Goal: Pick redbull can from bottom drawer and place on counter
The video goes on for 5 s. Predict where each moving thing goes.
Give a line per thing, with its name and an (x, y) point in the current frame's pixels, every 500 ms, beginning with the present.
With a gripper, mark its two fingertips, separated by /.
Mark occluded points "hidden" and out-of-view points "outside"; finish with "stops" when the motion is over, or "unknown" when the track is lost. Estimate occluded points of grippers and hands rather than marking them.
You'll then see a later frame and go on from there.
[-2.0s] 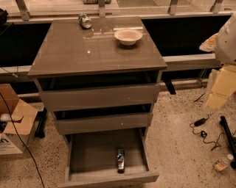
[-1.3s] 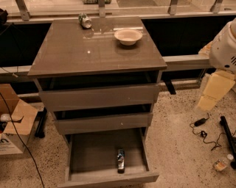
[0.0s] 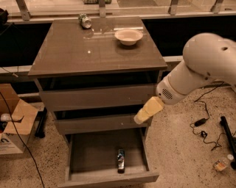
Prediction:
robot gripper: (137, 120)/(162, 83) (129, 126)/(156, 89) (126, 127)/(154, 95) (122, 130)/(149, 110) (117, 134)/(144, 126) (116, 138)/(143, 134) (114, 140)/(143, 138) (108, 142)/(136, 143) (105, 146)/(133, 149) (105, 151)/(131, 157) (106, 154)/(131, 162)

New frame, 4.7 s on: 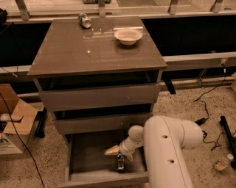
blue and silver Red Bull can: (121, 161) (121, 161) (121, 161) (121, 161) (121, 161) (119, 161) (119, 161) (121, 159) (127, 159) (135, 150) (139, 141)
robot gripper: (105, 153)/(131, 160) (107, 155)/(131, 163) (106, 156)/(131, 164) (108, 158)/(130, 165) (112, 161)/(126, 165) (113, 163)/(123, 166) (113, 162)/(123, 166) (116, 161)/(126, 164) (122, 162)/(131, 165) (129, 155)/(136, 156) (133, 146)/(138, 145)

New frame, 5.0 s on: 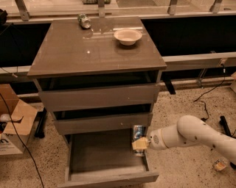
blue and silver Red Bull can: (139, 141) (136, 142) (135, 137) (132, 109) (129, 82) (125, 48) (117, 23) (112, 22) (112, 30) (112, 37) (112, 44)
robot gripper: (133, 146)/(138, 145) (128, 149)/(134, 146) (128, 143)/(133, 140) (126, 116)/(133, 112) (124, 89)/(132, 85) (119, 57)/(130, 54) (111, 33)/(122, 31) (107, 31)/(118, 29) (108, 38)/(119, 36) (106, 43)/(120, 40) (103, 48)/(120, 45)

